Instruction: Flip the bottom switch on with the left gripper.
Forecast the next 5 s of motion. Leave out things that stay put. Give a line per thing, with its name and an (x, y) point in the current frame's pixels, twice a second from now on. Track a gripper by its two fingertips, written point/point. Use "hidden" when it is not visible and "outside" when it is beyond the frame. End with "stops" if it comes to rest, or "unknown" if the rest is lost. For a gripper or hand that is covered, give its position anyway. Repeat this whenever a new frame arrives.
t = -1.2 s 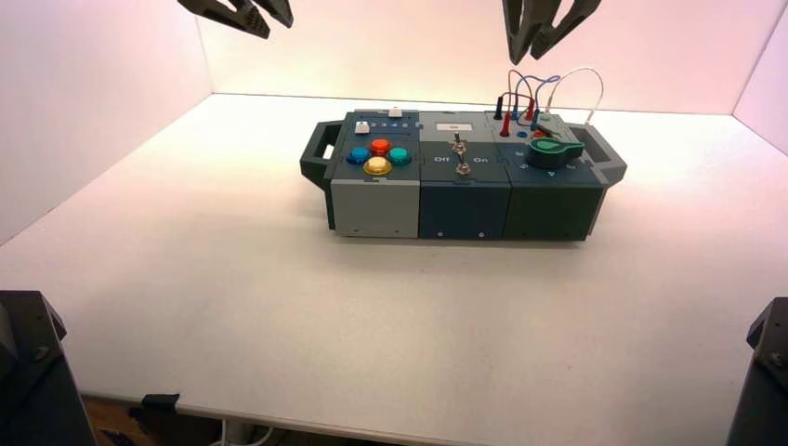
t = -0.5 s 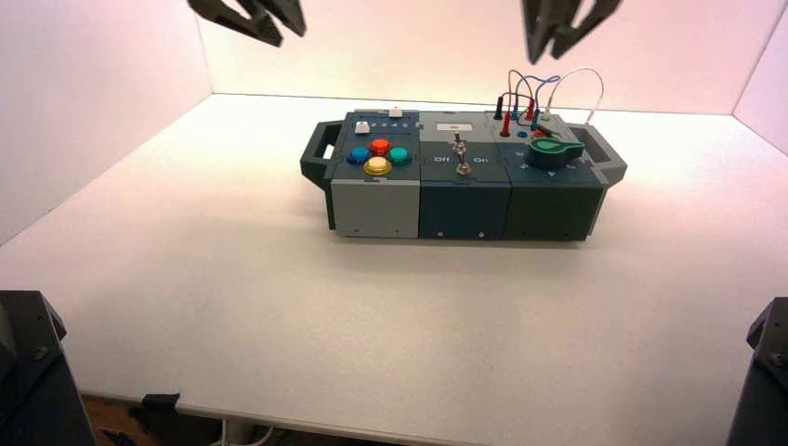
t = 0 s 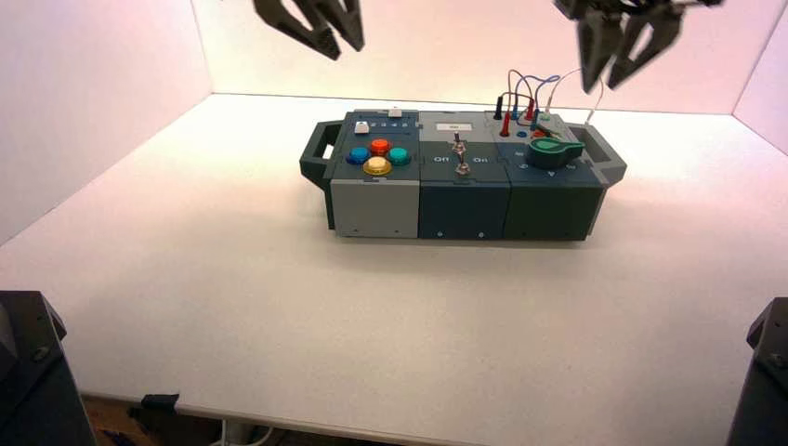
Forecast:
left gripper: (336, 59)/(359, 51) (365, 65)/(388, 57) (385, 75)/(408, 68) (402, 97)/(421, 91) (421, 126)/(433, 122) (439, 151)/(445, 149) (452, 155)/(458, 154) (448, 155)/(454, 153) (437, 154)/(443, 152) (446, 159)/(453, 158) (449, 163)/(456, 160)
right gripper: (587, 94)/(611, 89) (600, 132)/(623, 129) (595, 148)/(618, 145) (592, 153)/(613, 151) (596, 158)/(614, 155) stops

